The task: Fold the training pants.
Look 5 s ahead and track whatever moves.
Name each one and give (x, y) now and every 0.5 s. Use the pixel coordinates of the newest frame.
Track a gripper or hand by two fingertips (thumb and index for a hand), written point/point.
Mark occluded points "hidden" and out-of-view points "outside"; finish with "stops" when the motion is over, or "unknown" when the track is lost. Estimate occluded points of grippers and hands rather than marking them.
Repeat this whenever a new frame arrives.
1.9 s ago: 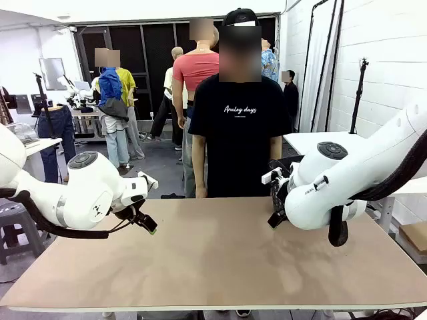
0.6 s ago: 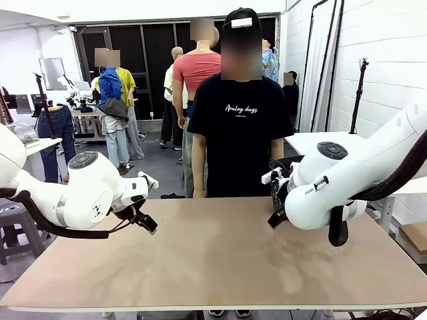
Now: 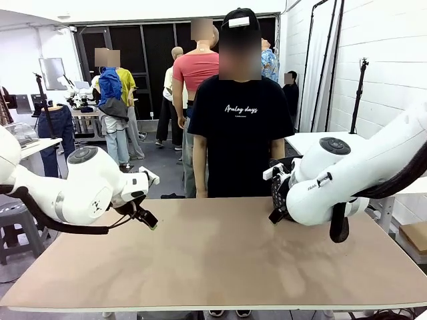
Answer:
grey training pants: hidden (301, 190) (301, 190) (301, 190) (301, 190) (301, 190) (301, 190) (301, 190) (301, 170) (281, 107) (227, 87)
hand on the left: (206, 205)/(202, 213) (206, 205)/(202, 213) (204, 205)/(201, 213) (203, 205)/(199, 213) (228, 178)/(230, 188) (257, 160)/(264, 169) (298, 175)/(309, 176) (307, 181)/(316, 181) (303, 134)/(310, 130) (259, 36)/(262, 34) (168, 4)/(167, 1)
hand on the right: (272, 202)/(275, 211) (272, 202)/(275, 211) (272, 202)/(275, 211) (272, 202)/(275, 211) (272, 202)/(275, 211) (272, 202)/(275, 210) (272, 199)/(274, 207) (270, 198)/(273, 206) (270, 197)/(273, 205) (270, 193)/(273, 201) (268, 188)/(270, 196)
robot's left gripper: (154, 227)/(136, 216) (146, 206)/(127, 194) (144, 192)/(124, 179) (146, 182)/(127, 169) stops
robot's right gripper: (292, 210)/(273, 223) (302, 187)/(283, 199) (304, 177)/(283, 189) (303, 169)/(283, 181) stops

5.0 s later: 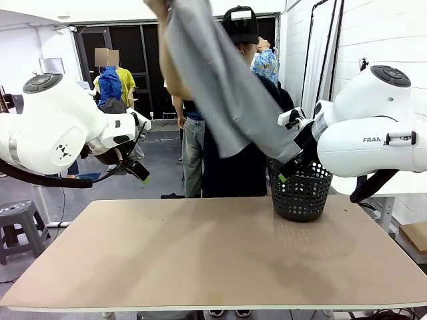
grey training pants: (227, 87) (223, 121) (219, 154) (217, 173) (213, 179) (202, 201) (210, 195) (211, 117) (220, 139) (215, 124) (215, 143)
hand on the left: (168, 4)/(167, 1) (177, 48)/(177, 50) (186, 92)/(186, 99) (198, 127)/(199, 135) (205, 150)/(207, 156) (200, 175)/(199, 183) (199, 170)/(197, 177) (169, 45)/(167, 53) (183, 77)/(184, 87) (179, 49)/(170, 63) (178, 59)/(170, 69)
hand on the right: (268, 188)/(270, 196) (255, 151)/(253, 157) (243, 114)/(236, 119) (240, 94)/(232, 97) (246, 122)/(244, 127) (238, 185)/(248, 195) (242, 180)/(249, 187) (253, 38)/(248, 48) (257, 71)/(254, 79) (269, 43)/(264, 57) (258, 50)/(257, 68)

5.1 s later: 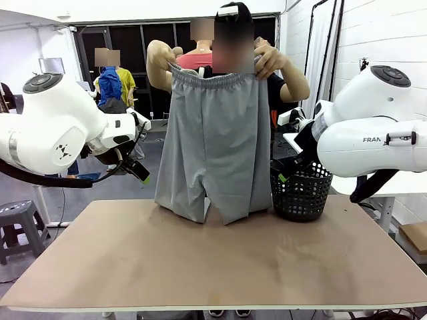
grey training pants: (216, 147) (224, 151) (228, 153) (232, 151) (226, 144) (225, 132) (223, 124) (225, 127) (228, 134) (230, 140) (220, 147)
hand on the left: (177, 61)/(169, 70) (205, 67)/(213, 65) (214, 76)/(222, 77) (206, 84)/(211, 96) (213, 69)/(220, 71) (218, 51)/(222, 59) (223, 45)/(225, 53) (227, 50)/(229, 59) (230, 69)/(234, 77) (214, 88)/(217, 99) (211, 94)/(214, 105)
hand on the right: (256, 51)/(256, 71) (242, 68)/(238, 78) (238, 70)/(232, 79) (245, 67)/(238, 76) (239, 78)/(232, 82) (254, 123)/(250, 130) (253, 182)/(253, 191) (259, 165)/(260, 173) (245, 69)/(239, 77) (238, 77)/(231, 85) (230, 89)/(223, 99)

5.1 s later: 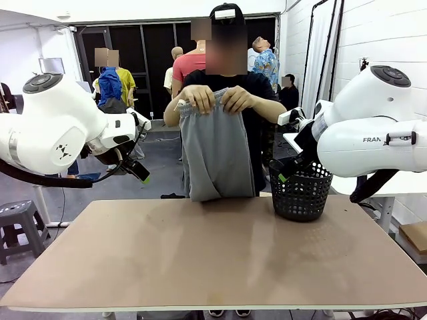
grey training pants: (218, 148) (215, 147) (212, 146) (215, 148) (219, 147) (219, 142) (218, 140) (221, 141) (222, 148) (222, 153) (223, 156)
hand on the left: (211, 95)/(213, 106) (212, 95)/(214, 105) (212, 94)/(215, 104) (220, 97)/(222, 107) (225, 95)/(228, 106) (223, 87)/(224, 98) (222, 81)/(222, 93) (225, 83)/(225, 95) (227, 93)/(227, 106) (228, 102)/(228, 114) (230, 105)/(230, 117)
hand on the right: (228, 91)/(222, 102) (233, 112)/(228, 123) (239, 133)/(234, 143) (254, 165)/(254, 173) (267, 180)/(270, 188) (274, 179)/(276, 187) stops
robot's left gripper: (146, 181)/(126, 168) (146, 181)/(126, 168) (146, 181)/(126, 168) (146, 181)/(126, 168) (146, 181)/(126, 168) (146, 181)/(126, 168) (146, 181)/(126, 168) (146, 181)/(126, 168) (146, 181)/(126, 168) (142, 182)/(129, 163) (143, 189)/(138, 168)
robot's right gripper: (303, 166)/(282, 178) (303, 166)/(282, 178) (303, 166)/(282, 178) (303, 166)/(282, 178) (303, 166)/(282, 178) (303, 166)/(282, 178) (303, 166)/(282, 178) (303, 166)/(282, 178) (303, 166)/(282, 178) (300, 160)/(285, 177) (295, 159)/(287, 180)

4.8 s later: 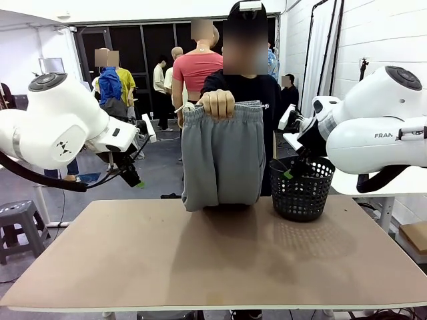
grey training pants: (223, 155) (222, 156) (224, 159) (225, 160) (225, 161) stops
hand on the left: (230, 105)/(230, 117) (230, 106)/(230, 118) (232, 109)/(233, 121) (234, 110)/(235, 122) (235, 112)/(235, 124) (236, 113)/(236, 125) stops
robot's left gripper: (141, 185)/(133, 164) (144, 191)/(141, 170) (144, 191)/(142, 169) (154, 194)/(158, 174) (164, 189)/(167, 169) (174, 190)/(180, 170) (182, 190)/(187, 171) (191, 184)/(194, 166) (194, 178)/(199, 162) (194, 178)/(199, 162) (201, 171)/(204, 155)
robot's right gripper: (298, 155)/(287, 175) (297, 162)/(288, 183) (295, 164)/(287, 184) (280, 168)/(276, 188) (276, 168)/(272, 186) (271, 167)/(266, 185) (267, 169)/(263, 186) (263, 164)/(259, 181) (262, 161)/(258, 177) (263, 162)/(260, 179) (256, 158)/(255, 174)

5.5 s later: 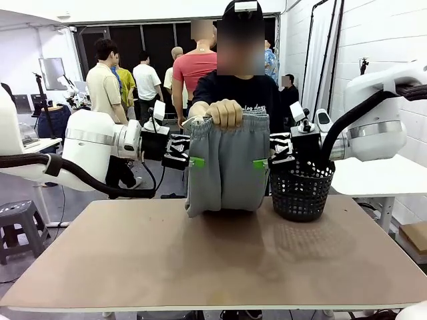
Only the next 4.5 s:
grey training pants: (228, 164) (228, 164) (228, 164) (228, 164) (228, 164) (228, 164) (227, 167) (228, 174) stops
hand on the left: (239, 113)/(239, 125) (239, 113)/(239, 125) (239, 113)/(238, 125) (239, 114)/(239, 126) (239, 115)/(239, 127) (239, 115)/(239, 127) (243, 113)/(239, 126) (248, 113)/(236, 116) (221, 130)/(212, 131) (194, 193)/(190, 200)
hand on the right: (273, 179)/(275, 187) (273, 179)/(275, 187) (272, 179)/(274, 187) (272, 179)/(274, 187) (272, 179)/(274, 187) (272, 179)/(274, 187) (272, 179)/(274, 188) (272, 181)/(274, 189) (273, 185)/(275, 194) (271, 193)/(274, 201)
robot's left gripper: (204, 163)/(207, 148) (206, 163)/(208, 148) (209, 160)/(210, 145) (213, 160)/(214, 149) (215, 157)/(215, 154) stops
robot's right gripper: (253, 148)/(253, 164) (247, 140)/(248, 156) (243, 142)/(244, 156) (240, 147)/(242, 157) (239, 150)/(240, 154) stops

